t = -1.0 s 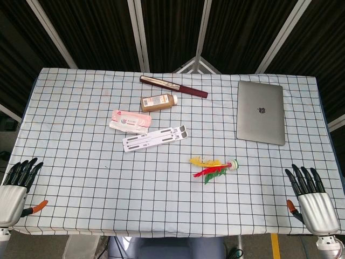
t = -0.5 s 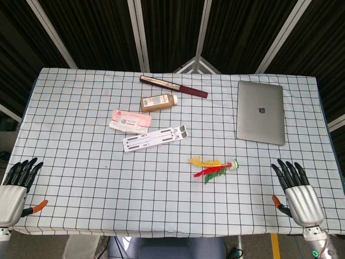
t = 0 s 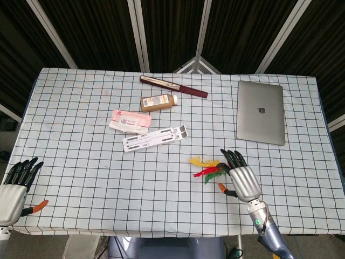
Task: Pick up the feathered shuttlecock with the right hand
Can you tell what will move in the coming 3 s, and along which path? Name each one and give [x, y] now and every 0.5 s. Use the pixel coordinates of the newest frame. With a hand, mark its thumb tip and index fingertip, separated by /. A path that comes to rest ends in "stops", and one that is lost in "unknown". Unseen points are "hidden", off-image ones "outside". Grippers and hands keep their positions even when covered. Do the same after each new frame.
colorful feathered shuttlecock: [215, 168] [215, 168] [214, 168] [217, 164] [228, 158] [240, 158] [245, 160]
right robot hand: [220, 184]/[217, 167] [198, 180]/[197, 169] [194, 176]/[196, 174] [203, 169]/[204, 167] [228, 157]/[228, 156] [253, 162]/[253, 153] [274, 182]/[274, 157]

